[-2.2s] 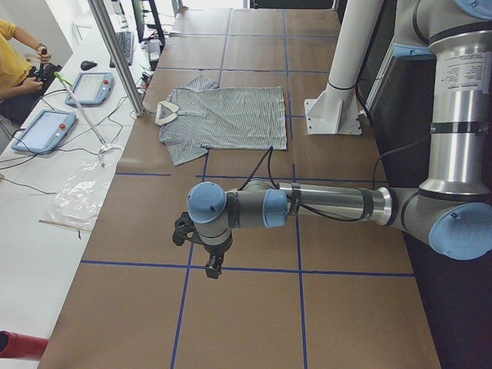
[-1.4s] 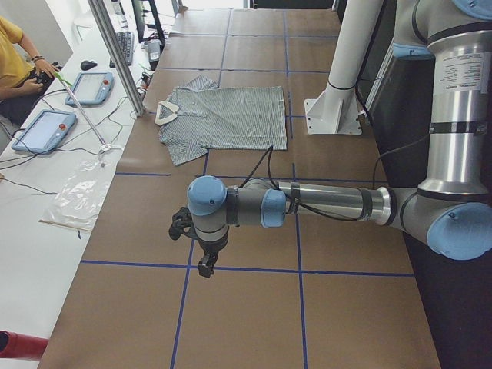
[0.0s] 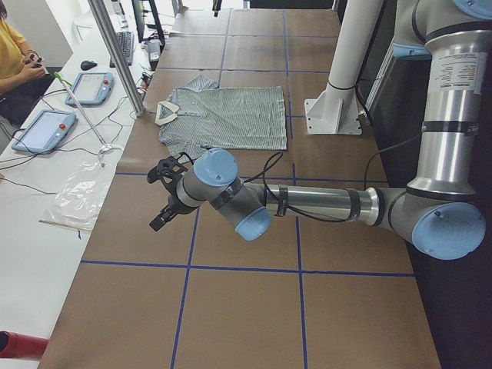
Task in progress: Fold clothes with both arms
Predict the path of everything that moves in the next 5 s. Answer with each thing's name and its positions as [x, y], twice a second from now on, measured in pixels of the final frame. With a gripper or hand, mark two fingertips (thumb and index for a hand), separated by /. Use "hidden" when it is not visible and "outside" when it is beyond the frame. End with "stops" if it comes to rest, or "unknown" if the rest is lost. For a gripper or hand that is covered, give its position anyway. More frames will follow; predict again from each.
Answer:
hand on the left: [39, 64]/[45, 68] [40, 60]/[46, 65] [40, 55]/[47, 62] [41, 53]/[48, 61] [41, 58]/[48, 64] [41, 62]/[48, 67] [41, 62]/[47, 68] [41, 63]/[47, 69] [42, 66]/[47, 71] [43, 67]/[48, 72] [42, 62]/[47, 67]
hand on the right: [29, 60]/[36, 63] [35, 59]/[41, 62] [40, 57]/[47, 62] [43, 56]/[50, 62] [39, 58]/[47, 63] [36, 59]/[44, 64] stops
robot's right gripper: [215, 19]/[214, 14] [201, 48]/[202, 42] [197, 66]/[198, 62] [200, 74]/[201, 70] [200, 78]/[201, 74] [200, 79]/[201, 75] [201, 79]/[202, 75] [200, 77]/[200, 77] [195, 78]/[195, 78] [192, 91]/[192, 91] [192, 98]/[192, 98]

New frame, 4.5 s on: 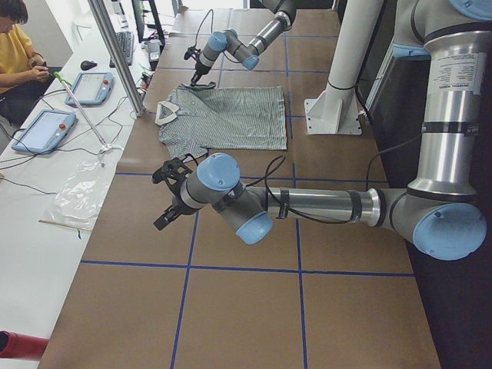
hand on the left: [43, 67]/[48, 72] [42, 62]/[47, 67] [41, 58]/[46, 63] [39, 54]/[45, 59] [38, 51]/[45, 56] [39, 53]/[47, 59] [41, 55]/[48, 61] [41, 56]/[48, 62] [41, 57]/[48, 63] [40, 62]/[47, 68] [39, 69]/[45, 75]
robot's left gripper: [160, 223]/[182, 205] [160, 224]/[182, 205] [159, 222]/[180, 203] [153, 197]/[172, 179] [158, 170]/[176, 155] [174, 160]/[182, 145] [173, 158]/[175, 148] [175, 162]/[177, 154] [175, 166]/[177, 158] stops
robot's right gripper: [192, 92]/[192, 92] [192, 98]/[193, 98] [190, 97]/[194, 90] [188, 78]/[191, 67] [186, 60]/[188, 51] [194, 37]/[192, 29] [197, 35]/[195, 26] stops

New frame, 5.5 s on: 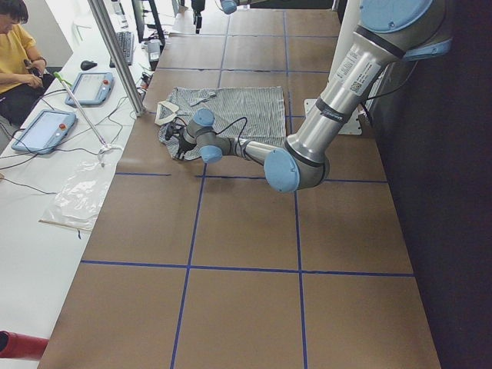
hand on the left: [37, 76]/[42, 82] [37, 78]/[42, 84] [37, 80]/[42, 86] [38, 82]/[42, 88] [40, 76]/[45, 81] [43, 69]/[48, 73] [42, 65]/[48, 70] [37, 64]/[45, 70] [32, 63]/[40, 71] [27, 64]/[36, 70] [25, 65]/[34, 70]
hand on the right: [33, 68]/[38, 74] [32, 69]/[38, 75] [31, 71]/[38, 77] [29, 73]/[38, 78] [33, 69]/[42, 74] [38, 66]/[46, 70] [39, 64]/[48, 67] [38, 63]/[48, 67] [38, 61]/[48, 65] [40, 57]/[48, 62] [41, 56]/[49, 61]
robot's left gripper: [178, 158]/[178, 158] [177, 139]/[177, 139] [184, 124]/[184, 124] [185, 124]/[185, 121] [196, 117]/[200, 104] [217, 123]/[223, 109] [247, 134]/[252, 118] [276, 145]/[277, 132] [284, 148]/[284, 140] stops
robot's right gripper: [198, 35]/[196, 27] [198, 35]/[196, 27] [198, 35]/[196, 27] [198, 35]/[196, 27] [200, 42]/[200, 35] [228, 64]/[230, 58] [261, 78]/[264, 72] [267, 82]/[270, 75] stops

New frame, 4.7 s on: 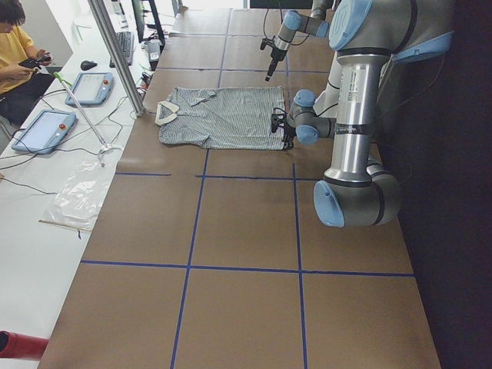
striped polo shirt: [223, 118] [223, 118] [223, 118] [223, 118] [223, 118] [223, 118] [223, 118] [224, 117] [235, 111] [237, 109] [229, 113]
robot's left gripper: [284, 149]/[284, 142] [284, 150]/[284, 144] [284, 147]/[284, 147] [284, 145]/[284, 145] [284, 143]/[284, 143] [284, 142]/[284, 142] [284, 142]/[284, 142] [284, 139]/[284, 139] [296, 112]/[296, 112] [290, 93]/[290, 93] [253, 99]/[253, 99]
robot's right gripper: [267, 81]/[269, 75] [267, 81]/[269, 75] [267, 81]/[269, 74] [271, 85]/[274, 79] [275, 91]/[277, 86] [277, 92]/[279, 86] [277, 91]/[278, 89] [278, 87]/[278, 87] [288, 60]/[288, 60] [288, 43]/[288, 42] [262, 44]/[262, 43]

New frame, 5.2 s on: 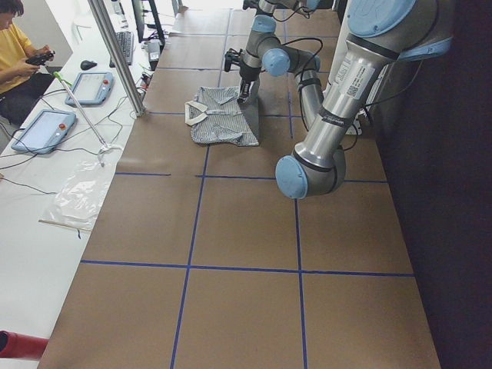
striped polo shirt: [225, 115] [223, 115] [221, 115] [221, 116] [221, 116] [221, 116] [221, 116] [221, 116] [220, 116] [219, 116] [211, 122]
hand on the left: [32, 62]/[39, 67] [31, 62]/[39, 67] [30, 62]/[38, 68] [27, 62]/[33, 67] [23, 62]/[28, 67] [21, 62]/[26, 68] [20, 63]/[25, 68] [33, 60]/[38, 65] [41, 55]/[47, 60] [35, 47]/[43, 52] [35, 47]/[42, 52]
hand on the right: [40, 53]/[50, 58] [40, 53]/[50, 58] [40, 53]/[50, 59] [42, 53]/[52, 59] [44, 54]/[54, 59] [41, 53]/[50, 58] [38, 52]/[46, 56] [35, 48]/[43, 53] [33, 46]/[40, 50] stops
robot's left gripper: [238, 103]/[238, 102] [212, 113]/[212, 113] [198, 129]/[198, 128] [195, 140]/[195, 140] [196, 142]/[200, 133] [211, 143]/[217, 129] [242, 146]/[243, 135] [249, 145]/[249, 140] [250, 142]/[250, 142] [239, 145]/[239, 145] [205, 158]/[205, 157]
robot's right gripper: [250, 46]/[250, 46] [225, 61]/[225, 60] [212, 77]/[213, 77] [211, 84]/[211, 84] [209, 85]/[212, 79] [211, 75]/[214, 66] stops

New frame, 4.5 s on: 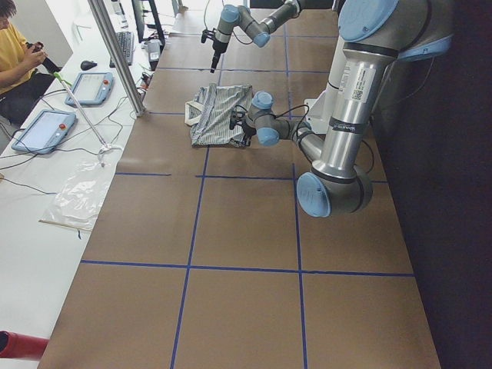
striped polo shirt: [219, 116] [210, 122] [202, 129] [200, 130] [197, 132] [196, 133] [196, 133] [196, 133] [198, 132] [200, 129] [207, 123]
hand on the left: [35, 46]/[43, 52] [35, 47]/[42, 52] [35, 49]/[41, 53] [32, 55]/[39, 59] [30, 61]/[36, 66] [27, 64]/[33, 68] [23, 65]/[30, 68] [20, 64]/[27, 67] [22, 61]/[29, 64] [30, 56]/[36, 60] [32, 47]/[39, 52]
hand on the right: [31, 48]/[38, 50] [31, 48]/[38, 50] [31, 50]/[38, 51] [31, 55]/[38, 57] [31, 59]/[38, 62] [31, 62]/[38, 66] [30, 63]/[37, 68] [28, 64]/[34, 70] [28, 62]/[35, 68] [31, 58]/[39, 63] [35, 49]/[42, 54]
robot's left gripper: [237, 146]/[237, 146] [202, 158]/[202, 158] [167, 158]/[167, 158] [160, 160]/[162, 156] [164, 161]/[172, 147] stops
robot's right gripper: [213, 73]/[215, 65] [212, 73]/[215, 65] [212, 73]/[215, 64] [213, 77]/[218, 69] [206, 92]/[212, 87] [197, 104]/[202, 100] [198, 106]/[203, 102] [200, 108]/[204, 104] [201, 106]/[202, 105] [205, 103]/[206, 102] [224, 95]/[224, 95]

